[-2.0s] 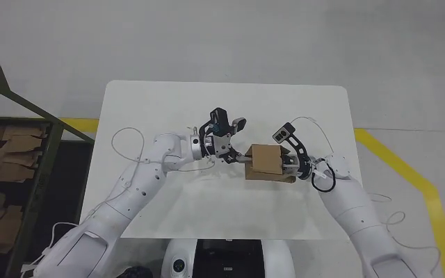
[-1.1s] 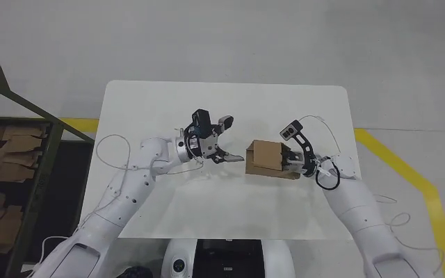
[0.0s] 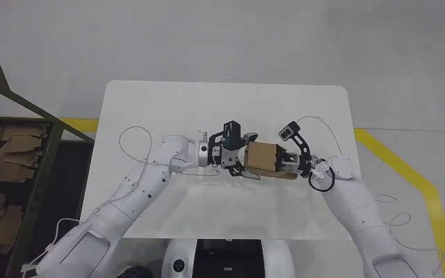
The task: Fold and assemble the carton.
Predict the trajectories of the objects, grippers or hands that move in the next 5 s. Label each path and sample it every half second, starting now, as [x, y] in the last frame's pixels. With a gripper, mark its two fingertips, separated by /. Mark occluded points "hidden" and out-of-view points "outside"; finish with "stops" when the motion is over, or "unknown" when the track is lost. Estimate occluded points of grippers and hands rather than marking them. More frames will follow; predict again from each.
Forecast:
robot's left gripper: [257, 135]/[259, 180] [263, 146]/[264, 170] [263, 145]/[264, 168] stops
robot's right gripper: [256, 156]/[256, 156] [255, 156]/[255, 156] [259, 152]/[259, 153] [258, 154]/[258, 154] [249, 159]/[249, 159] [246, 159]/[245, 159] [254, 155]/[254, 155] [251, 157]/[251, 157] [244, 158]/[244, 158] [255, 154]/[255, 154] [255, 152]/[255, 152]

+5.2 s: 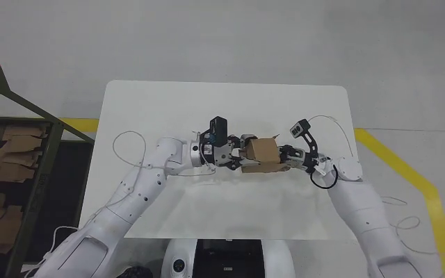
brown cardboard carton: [264, 155] [260, 158] [266, 161] [269, 158] stops
robot's left gripper: [258, 140]/[260, 163] [253, 143]/[255, 166] [259, 145]/[260, 172] [246, 125]/[248, 172] [239, 125]/[246, 167] [245, 124]/[254, 165] [249, 124]/[258, 164] [252, 124]/[261, 164] [253, 123]/[263, 163] [240, 121]/[252, 158] [244, 121]/[256, 160]
robot's right gripper: [263, 148]/[263, 148] [266, 149]/[265, 150] [262, 155]/[262, 155] [263, 154]/[263, 154] [265, 154]/[265, 154] [264, 156]/[264, 157] [261, 158]/[261, 159] [260, 160]/[259, 160] [260, 159]/[259, 159] [265, 156]/[265, 156] [263, 156]/[263, 156]

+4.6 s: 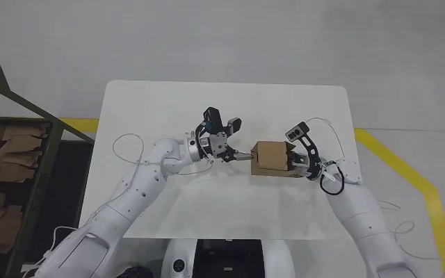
brown cardboard carton: [273, 158] [273, 159] [273, 157] [272, 152] [271, 151] [271, 152] [269, 153] [271, 152] [274, 148] [274, 146] [268, 149]
robot's left gripper: [241, 121]/[252, 159] [246, 121]/[257, 161] [243, 123]/[258, 158] [231, 128]/[253, 151] [233, 132]/[257, 153] [232, 133]/[257, 152] [225, 129]/[252, 146] [229, 121]/[251, 141] [222, 106]/[237, 140] [240, 121]/[245, 166] [250, 126]/[249, 173]
robot's right gripper: [265, 156]/[265, 156] [263, 156]/[262, 156] [263, 151]/[263, 151] [264, 146]/[264, 146] [261, 148]/[261, 148] [259, 150]/[259, 150] [261, 149]/[261, 149] [263, 149]/[263, 149] [268, 144]/[268, 144] [267, 141]/[266, 141] [261, 145]/[261, 145]

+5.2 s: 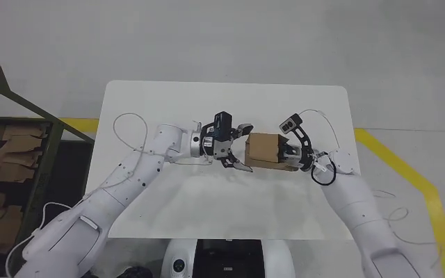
brown cardboard carton: [266, 151] [265, 152] [265, 150] [263, 149] [259, 148] [255, 146] [255, 149] [256, 155] [258, 153] [259, 148] [260, 144]
robot's left gripper: [253, 127]/[252, 173] [259, 129]/[259, 170] [261, 137]/[262, 159] [256, 133]/[258, 155] [244, 127]/[247, 147] [243, 125]/[247, 146] [246, 132]/[249, 154] [247, 141]/[249, 164] [244, 136]/[247, 160] [242, 129]/[245, 153] [247, 126]/[251, 150]
robot's right gripper: [257, 148]/[257, 148] [254, 149]/[254, 149] [254, 148]/[254, 148] [260, 143]/[260, 143] [279, 136]/[279, 136] [266, 152]/[266, 152] [261, 147]/[261, 147] [281, 123]/[281, 123] [263, 139]/[263, 139] [299, 127]/[299, 127] [276, 139]/[276, 140]

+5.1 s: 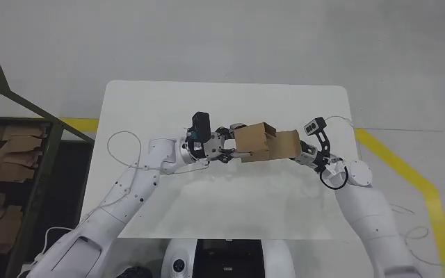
brown cardboard carton: [260, 143] [257, 145] [254, 146] [254, 150] [254, 152] [253, 152] [253, 152] [253, 152] [253, 151] [252, 150] [252, 148]
robot's left gripper: [248, 128]/[252, 152] [249, 134]/[252, 156] [246, 132]/[250, 155] [248, 137]/[251, 160] [247, 138]/[250, 161] [247, 138]/[250, 161] [247, 138]/[250, 161] [249, 139]/[251, 162] [247, 137]/[250, 159] stops
robot's right gripper: [275, 140]/[275, 140] [269, 143]/[269, 143] [274, 146]/[274, 146] [272, 151]/[271, 152] [272, 150]/[271, 151] [269, 151]/[268, 152] [268, 150]/[268, 150] [265, 150]/[265, 150] [266, 149]/[266, 150] [267, 151]/[267, 151] [268, 156]/[267, 156]

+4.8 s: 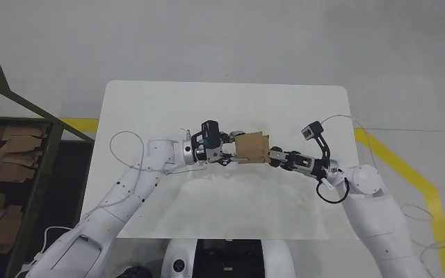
robot's right gripper: [268, 154]/[267, 154] [266, 157]/[266, 157] [266, 153]/[266, 154] [269, 149]/[269, 149] [272, 146]/[272, 146] [272, 145]/[272, 146] [272, 144]/[270, 145] [269, 142]/[268, 143] [269, 141]/[269, 141] [264, 143]/[264, 143] [262, 145]/[262, 145]

